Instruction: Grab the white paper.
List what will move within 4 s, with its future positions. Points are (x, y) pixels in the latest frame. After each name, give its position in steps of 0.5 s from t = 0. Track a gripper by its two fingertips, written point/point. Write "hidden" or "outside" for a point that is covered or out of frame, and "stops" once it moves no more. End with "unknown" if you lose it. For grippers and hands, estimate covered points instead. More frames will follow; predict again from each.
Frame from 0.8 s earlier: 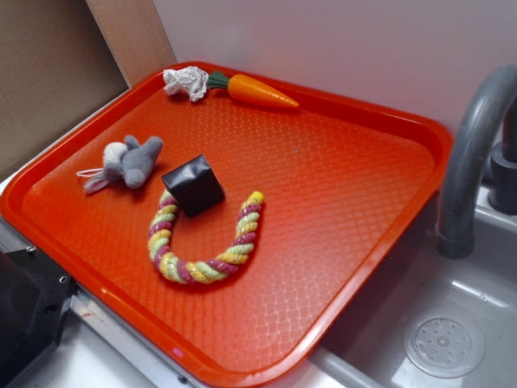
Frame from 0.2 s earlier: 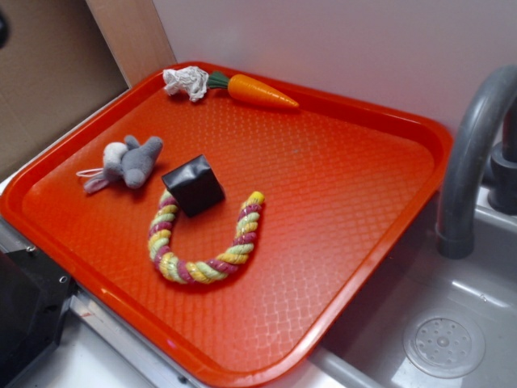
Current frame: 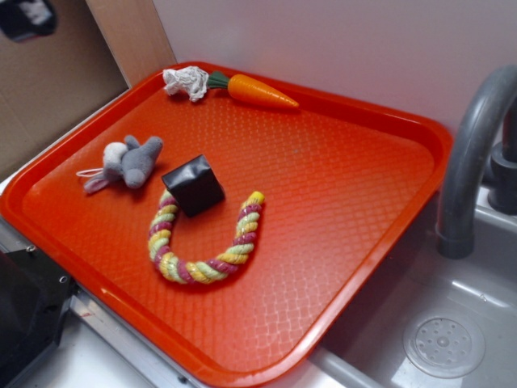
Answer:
crumpled white paper: (186, 83) (186, 83) (186, 83) (186, 83) (178, 84) (179, 83) (163, 72) (123, 48) (99, 33)
robot's right gripper: outside/(35, 24) (71, 69)/(118, 34) (133, 87)/(168, 49) (156, 88)/(188, 52) (151, 99)/(183, 68) (162, 89)/(182, 70) (156, 63)/(176, 53) (129, 34)/(149, 31) (104, 6)/(115, 5)

